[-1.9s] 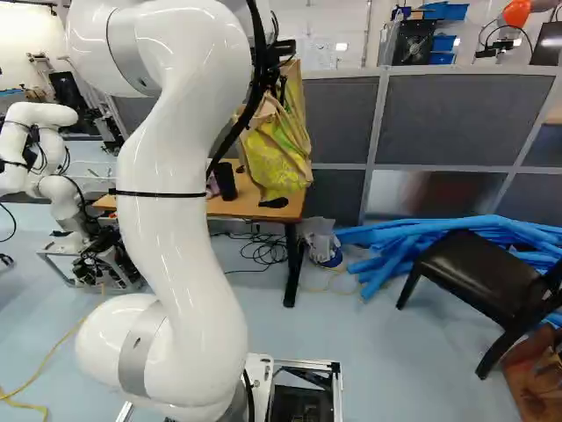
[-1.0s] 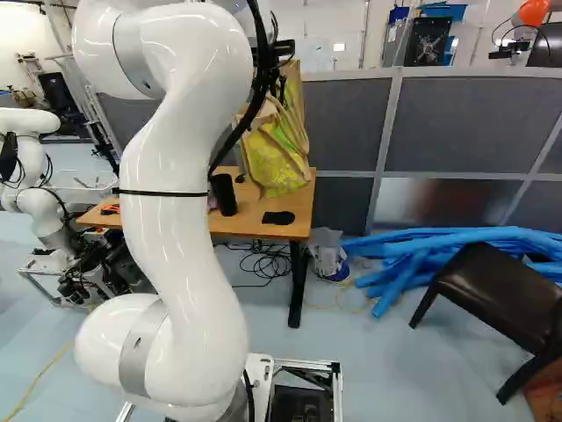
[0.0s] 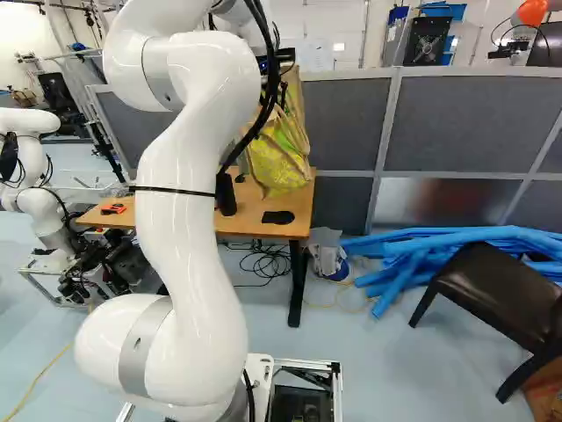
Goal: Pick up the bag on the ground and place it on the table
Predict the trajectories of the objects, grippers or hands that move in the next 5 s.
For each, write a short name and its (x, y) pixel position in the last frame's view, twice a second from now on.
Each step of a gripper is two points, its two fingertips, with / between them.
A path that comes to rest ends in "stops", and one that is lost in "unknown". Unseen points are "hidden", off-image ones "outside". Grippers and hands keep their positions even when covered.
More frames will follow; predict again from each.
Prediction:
yellow-green patterned tote bag: (275, 136) (277, 143) (277, 150) (276, 156) (277, 160) (280, 162) stops
black two-finger gripper: (276, 113)/(282, 113) (276, 123)/(282, 123) (275, 133)/(281, 133) (274, 141)/(280, 141) (269, 144)/(283, 145) (261, 142)/(291, 143) (259, 137)/(293, 138) (259, 130)/(293, 130) (259, 122)/(293, 123) (259, 116)/(293, 117) (259, 114)/(293, 115)

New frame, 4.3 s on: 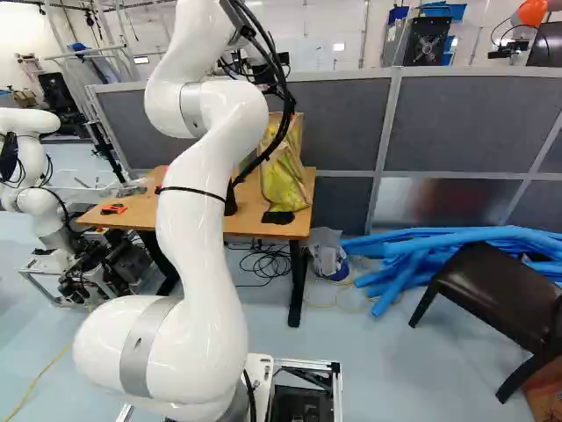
yellow-green patterned tote bag: (282, 162) (282, 162) (282, 162) (282, 161) (283, 159) (284, 155) (285, 150) (286, 146) (287, 142) stops

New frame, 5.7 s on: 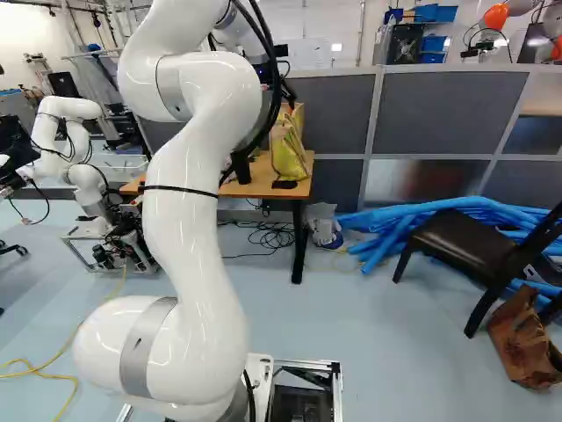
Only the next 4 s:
black two-finger gripper: (257, 112)/(293, 113) (256, 115)/(293, 116) (254, 125)/(292, 125) (252, 135)/(291, 134) (250, 147)/(291, 145) (250, 163)/(292, 163) (249, 179)/(292, 180) (247, 190)/(290, 191) (243, 201)/(287, 201)

